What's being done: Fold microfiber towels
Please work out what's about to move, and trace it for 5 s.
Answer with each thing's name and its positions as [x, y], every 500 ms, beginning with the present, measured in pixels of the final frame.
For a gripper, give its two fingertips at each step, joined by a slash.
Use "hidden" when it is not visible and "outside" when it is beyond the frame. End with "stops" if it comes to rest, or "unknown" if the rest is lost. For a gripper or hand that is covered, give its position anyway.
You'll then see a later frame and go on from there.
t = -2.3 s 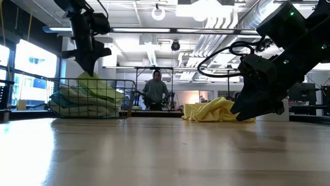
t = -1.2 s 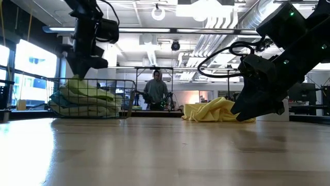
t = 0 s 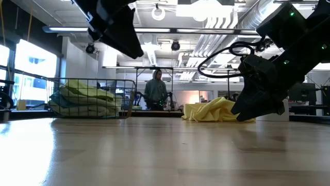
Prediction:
yellow microfiber towel: [218, 111] [218, 111] [218, 111] [212, 113] [207, 114] [203, 117] [202, 117] [201, 117] stops
robot's left gripper: [136, 50]/[141, 49] [150, 59]/[155, 59] [154, 62]/[160, 63] [154, 63]/[160, 64] [154, 63]/[160, 63] [154, 70]/[157, 71] [171, 84]/[170, 87] [165, 78]/[165, 77] [146, 27]/[145, 17] [142, 18]/[140, 6] [141, 20]/[140, 10]
robot's right gripper: [231, 113]/[237, 120] [231, 113]/[236, 119] [219, 102]/[225, 105] [211, 96]/[218, 95] [204, 122]/[209, 124] [216, 105]/[212, 115] [225, 95]/[217, 93] [207, 112]/[199, 98] [197, 107]/[188, 92] [182, 105]/[176, 91] [179, 108]/[174, 98]

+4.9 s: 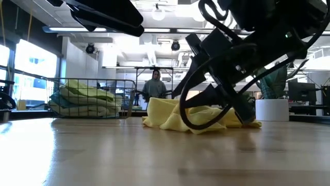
yellow microfiber towel: [199, 117] [199, 117] [199, 117] [198, 117] [198, 116] [199, 107] [209, 91] [212, 86] stops
robot's left gripper: [141, 20]/[140, 10] [140, 22]/[139, 13] [140, 22]/[139, 13] [141, 22]/[140, 13] [141, 23]/[141, 15] [141, 24]/[140, 15] [152, 13]/[157, 11] [192, 15]/[200, 10] [203, 38]/[211, 34] [192, 84]/[200, 84] [169, 100]/[175, 103]
robot's right gripper: [177, 106]/[172, 95] [183, 115]/[177, 104] [175, 107]/[170, 97] [176, 113]/[170, 103] [166, 111]/[165, 107] [167, 67]/[167, 67] [205, 17]/[205, 17] [209, 26]/[209, 26] stops

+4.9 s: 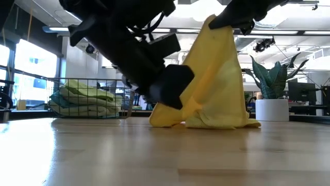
yellow microfiber towel: [210, 85] [211, 79] [211, 76] [211, 63] [190, 52] [180, 52] [176, 57] [174, 62] [177, 80] [180, 98] [183, 104]
robot's left gripper: [173, 97]/[180, 100] [164, 101]/[169, 103] [159, 108]/[159, 108] [162, 39]/[162, 39] outside outside [142, 4]/[142, 4] [143, 8]/[143, 8] [140, 23]/[140, 23] [132, 86]/[132, 86] [138, 84]/[138, 84]
robot's right gripper: [209, 27]/[209, 27] [212, 12]/[212, 12] [212, 11]/[212, 11] outside outside outside [207, 3]/[207, 3] [202, 10]/[202, 10] [221, 51]/[221, 51] [244, 68]/[244, 68] [237, 75]/[237, 75]

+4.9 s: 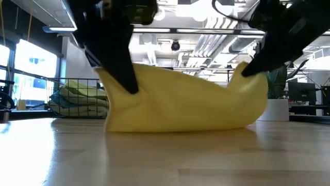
yellow microfiber towel: [183, 103] [185, 107] [180, 110] [175, 113] [172, 117] [172, 119] [172, 119] [176, 120] [184, 120] [188, 120] [188, 122]
robot's left gripper: [137, 83]/[137, 83] [134, 92]/[134, 92] [131, 99]/[131, 99] [127, 102]/[127, 102] [128, 99]/[129, 101] [126, 90]/[129, 96] [123, 102]/[125, 106] [141, 112]/[145, 113] [155, 100]/[158, 102] [143, 120]/[147, 121] [166, 117]/[172, 115]
robot's right gripper: [242, 75]/[242, 75] [224, 82]/[224, 82] [211, 94]/[211, 94] [205, 105]/[205, 105] [202, 101]/[205, 98] [197, 102]/[201, 101] [203, 112]/[205, 111] [216, 124]/[218, 123] [222, 121]/[220, 116] [226, 125]/[225, 124] [233, 126]/[231, 124]

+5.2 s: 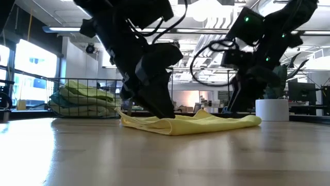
yellow microfiber towel: [188, 123] [188, 123] [188, 123] [188, 124] [189, 123] [194, 122] [212, 116] [210, 112] [204, 114] [204, 113] [201, 117]
robot's left gripper: [165, 113]/[171, 112] [154, 111]/[158, 111] [143, 119]/[148, 120] [146, 118]/[151, 119] [146, 118]/[151, 119] [159, 112]/[164, 112] [157, 101]/[161, 99] [149, 79]/[152, 75] [138, 74]/[140, 72] [139, 73]/[142, 73] [137, 75]/[139, 75]
robot's right gripper: [231, 114]/[229, 113] [223, 105]/[226, 106] [222, 119]/[227, 122] [219, 121]/[223, 124] [222, 122]/[224, 124] [227, 125]/[227, 125] [234, 104]/[234, 104] [220, 96]/[220, 96] [210, 105]/[210, 105] [203, 97]/[203, 97] [195, 111]/[195, 111]

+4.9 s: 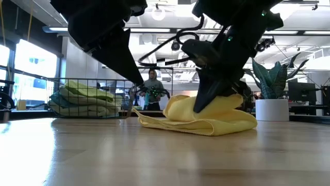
yellow microfiber towel: [203, 117] [198, 116] [198, 115] [194, 120] [193, 121] [189, 121] [184, 122] [178, 123] [169, 123] [165, 125] [162, 126]
robot's left gripper: [138, 74]/[140, 75] [138, 74]/[140, 75] [137, 74]/[139, 75] [135, 75]/[137, 77] [157, 82]/[159, 85] [184, 97]/[189, 99] [178, 110]/[182, 113] [161, 115]/[164, 118] [154, 105]/[156, 108] [145, 98]/[146, 98] [154, 94]/[158, 94]
robot's right gripper: [197, 111]/[197, 111] [187, 106]/[193, 109] [160, 77]/[167, 87] [197, 73]/[202, 79] [219, 109]/[224, 110] [219, 121]/[223, 121] [219, 121]/[224, 120] [219, 122]/[224, 120] [214, 118]/[219, 117] [192, 112]/[198, 114] [197, 129]/[201, 130]

